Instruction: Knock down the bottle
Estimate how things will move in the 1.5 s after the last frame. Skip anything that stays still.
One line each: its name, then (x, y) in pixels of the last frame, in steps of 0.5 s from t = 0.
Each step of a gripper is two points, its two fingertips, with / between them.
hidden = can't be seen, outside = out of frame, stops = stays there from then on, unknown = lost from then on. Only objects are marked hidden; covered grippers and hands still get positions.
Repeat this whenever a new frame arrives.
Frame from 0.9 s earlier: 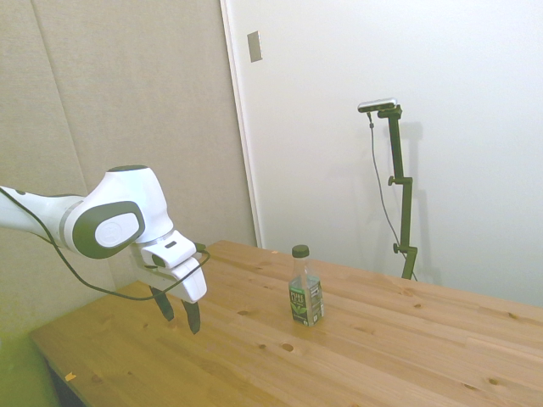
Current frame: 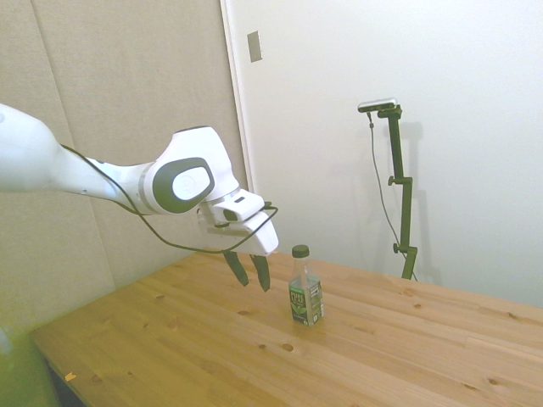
clear bottle with green label: (305, 291) (305, 291) (316, 289) (329, 287)
robot gripper: (245, 286)/(266, 291) (274, 277)/(284, 279) (298, 271)/(303, 271) (316, 267)/(318, 267)

